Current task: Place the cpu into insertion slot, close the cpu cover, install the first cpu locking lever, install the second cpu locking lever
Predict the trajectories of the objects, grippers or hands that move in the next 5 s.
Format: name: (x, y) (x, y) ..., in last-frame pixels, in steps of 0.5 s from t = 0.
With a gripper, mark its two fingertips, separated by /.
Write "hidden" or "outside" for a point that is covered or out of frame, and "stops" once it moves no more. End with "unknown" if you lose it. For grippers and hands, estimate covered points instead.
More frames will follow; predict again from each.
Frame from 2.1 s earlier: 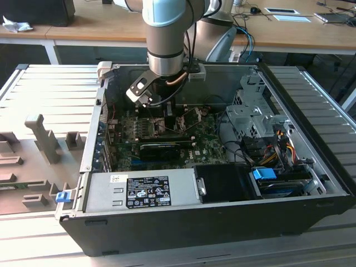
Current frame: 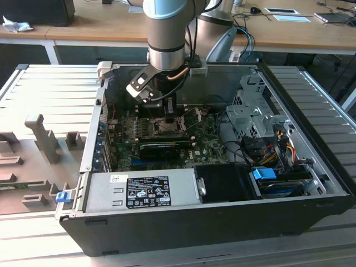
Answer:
gripper: (171, 129)/(171, 129) (175, 129)/(175, 129) (176, 128)/(176, 128) (176, 126)/(176, 126) (176, 121)/(176, 121) (176, 121)/(176, 121) (176, 120)/(176, 120) (176, 119)/(176, 119) (176, 117)/(176, 117) (176, 116)/(176, 116) (176, 114)/(176, 114)

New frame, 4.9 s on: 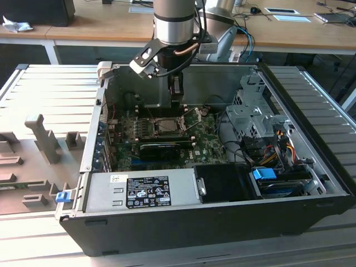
gripper: (176, 115)/(176, 114) (176, 112)/(176, 112) (183, 111)/(183, 111) (186, 111)/(186, 110) (187, 111)/(187, 111) (189, 111)/(189, 110) (191, 110)/(191, 110) (192, 110)/(192, 110) (194, 110)/(193, 110) (197, 111)/(197, 111) (197, 115)/(197, 114)

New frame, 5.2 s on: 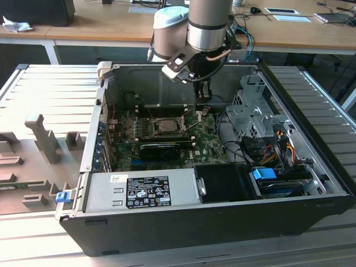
gripper: (200, 115)/(199, 115) (206, 117)/(206, 117) (210, 117)/(209, 117) (208, 119)/(208, 119) (206, 119)/(206, 119) (203, 119)/(203, 119) (202, 119)/(202, 119) stops

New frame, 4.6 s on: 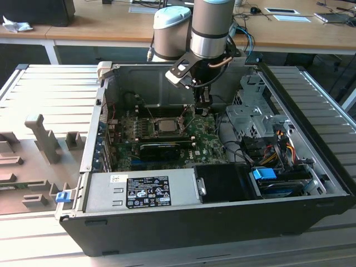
gripper: (200, 119)/(200, 119) (200, 119)/(200, 119) (200, 119)/(200, 119) (200, 119)/(200, 119) (199, 119)/(199, 119) (199, 119)/(199, 119) (198, 119)/(198, 119) (197, 119)/(197, 119) (195, 120)/(195, 119) (192, 120)/(192, 120) (191, 120)/(191, 120)

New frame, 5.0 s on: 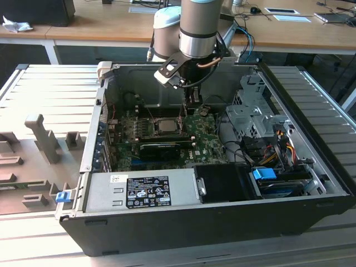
metal CPU socket cover: (182, 117) (182, 117) (181, 117) (174, 122) (168, 125) stops
gripper: (191, 120)/(191, 120) (191, 120)/(191, 120) (189, 120)/(189, 120) (188, 120)/(188, 120) (188, 120)/(188, 120) (187, 120)/(187, 120) (186, 120)/(186, 120) (183, 121)/(183, 121) (177, 123)/(177, 122) (171, 123)/(171, 123) (169, 123)/(169, 123)

